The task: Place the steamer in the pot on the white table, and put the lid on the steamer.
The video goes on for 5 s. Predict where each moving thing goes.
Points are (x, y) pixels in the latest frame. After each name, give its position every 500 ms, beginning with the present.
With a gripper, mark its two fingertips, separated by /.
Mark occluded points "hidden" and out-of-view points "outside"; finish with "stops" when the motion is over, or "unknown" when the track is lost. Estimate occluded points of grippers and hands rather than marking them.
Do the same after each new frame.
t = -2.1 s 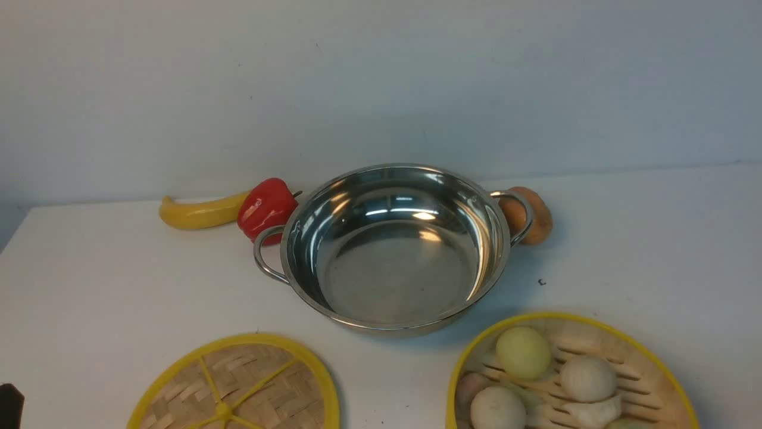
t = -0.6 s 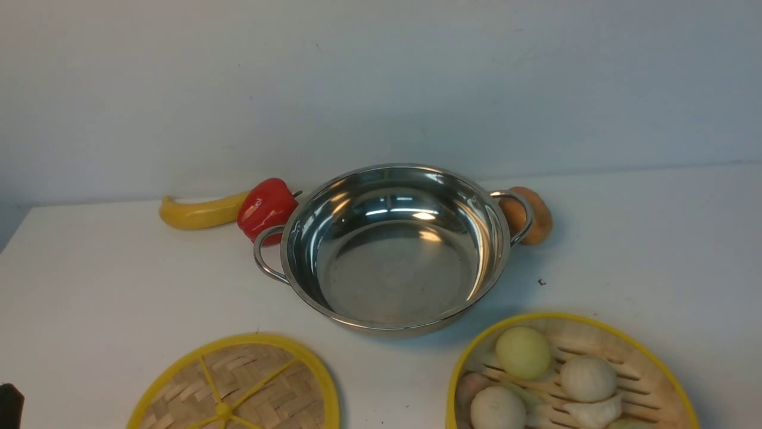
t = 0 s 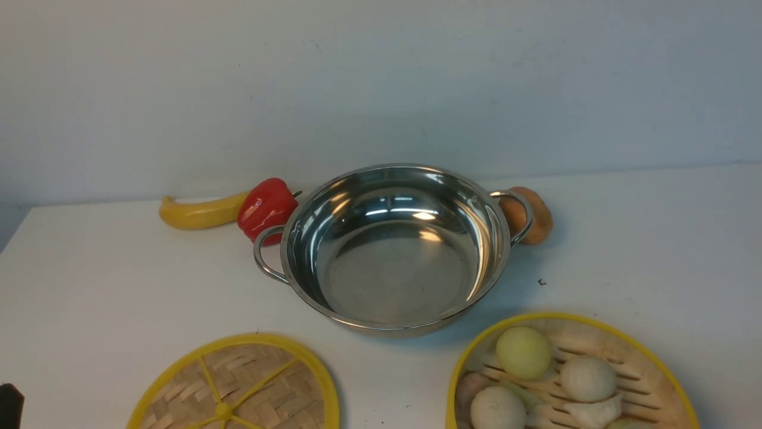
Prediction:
robot's left gripper: outside/(3, 395) outside/(3, 395) outside/(3, 395) outside/(3, 395) outside/(3, 395) outside outside outside outside outside outside
robot's right gripper: outside outside outside outside outside outside (714, 283)/(749, 270) (671, 365)/(700, 342) (654, 388)/(682, 368) (644, 399)/(672, 380) (658, 392)/(677, 379)

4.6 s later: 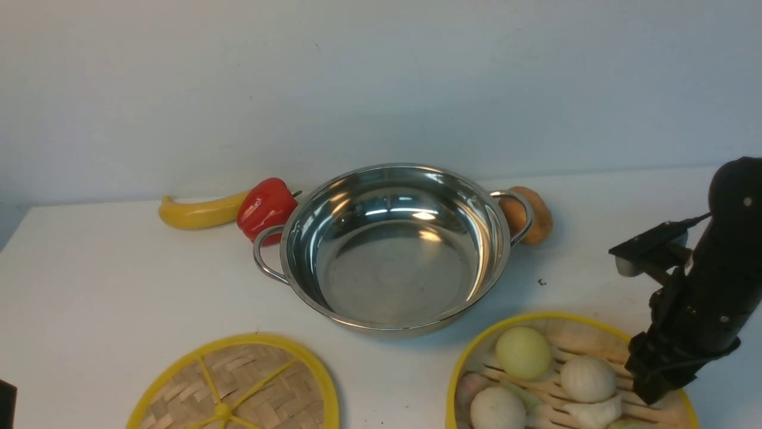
bamboo steamer with dumplings: (574, 411) (581, 415) (585, 399) (587, 360) (519, 259) (433, 194) (422, 211) (411, 227) (402, 243) (399, 251) (399, 251)
robot's left gripper: outside outside outside outside outside outside/(6, 398) stops
robot's right gripper: (645, 396)/(673, 377) (659, 390)/(674, 380) (676, 386)/(681, 382) (658, 308)/(663, 304) (591, 199)/(597, 195) (502, 146)/(507, 143) (476, 174)/(481, 172) (456, 205)/(460, 202) (460, 201)/(464, 198) (444, 203)/(465, 187) (478, 56)/(505, 37)

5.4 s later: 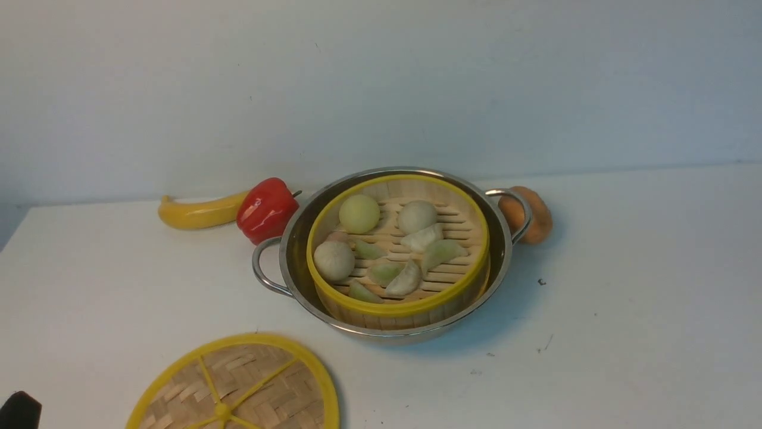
robot's right gripper: outside outside outside (733, 216)/(738, 214) outside outside outside outside stops

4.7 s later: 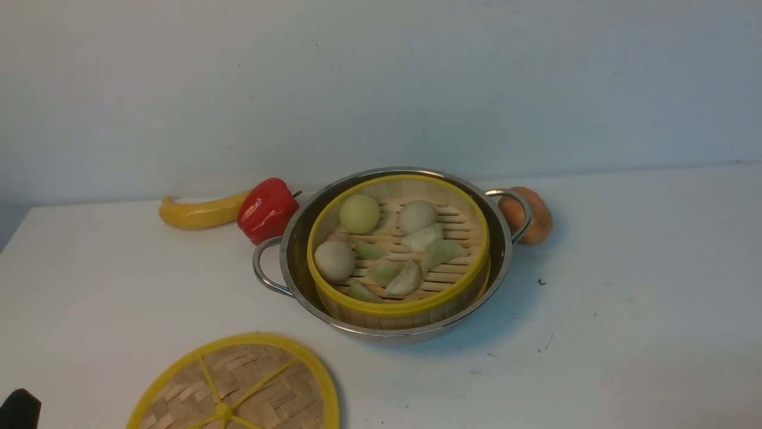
robot's left gripper: outside/(22, 400) outside outside (134, 285)/(157, 290) (247, 186)/(263, 188) (264, 218)/(276, 215) (251, 200)/(264, 198) outside outside (190, 336)/(208, 342) (217, 383)/(246, 395)

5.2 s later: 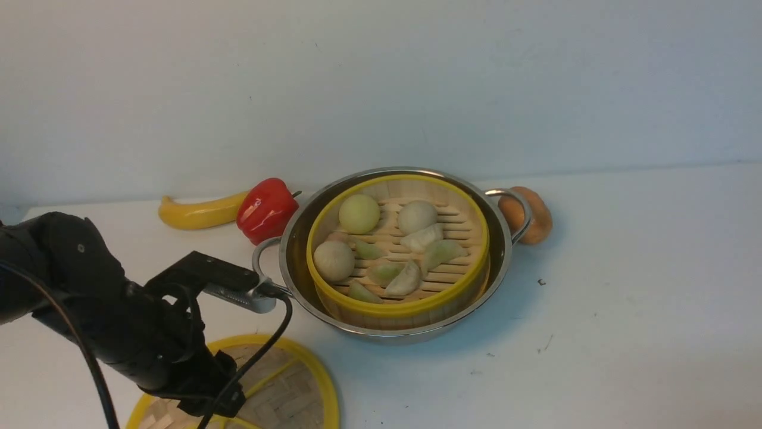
yellow-rimmed woven lid: (229, 416) (229, 416) (229, 416) (228, 412) (222, 352) (234, 295) (322, 248) (394, 213) (402, 226) (403, 234) (399, 238)
robot's left gripper: (215, 386)/(246, 398) (214, 399)/(236, 404) (224, 397)/(246, 407) (228, 407)/(249, 415) (200, 381)/(210, 385) (237, 222)/(247, 226) (367, 173)/(376, 177) (378, 181)/(387, 185) (398, 206)/(406, 210) (410, 197)/(418, 202) (399, 194)/(407, 199)

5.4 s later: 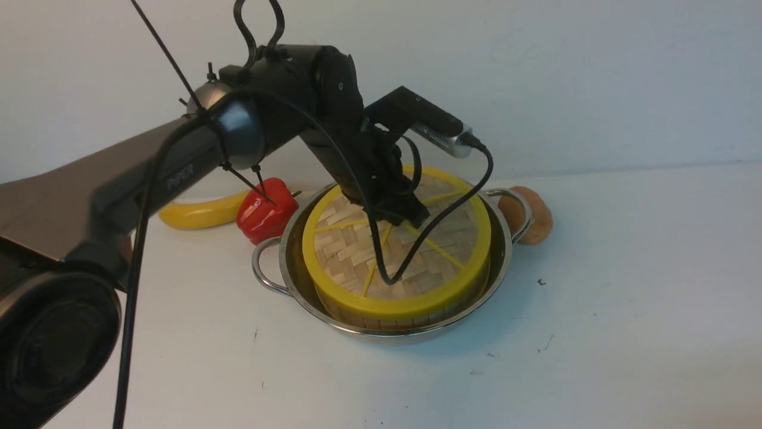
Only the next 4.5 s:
robot's left gripper: (402, 211)/(410, 216) (405, 208)/(412, 212) (403, 206)/(411, 210) (407, 192)/(415, 196) (397, 197)/(406, 201) (404, 205)/(412, 208) stops

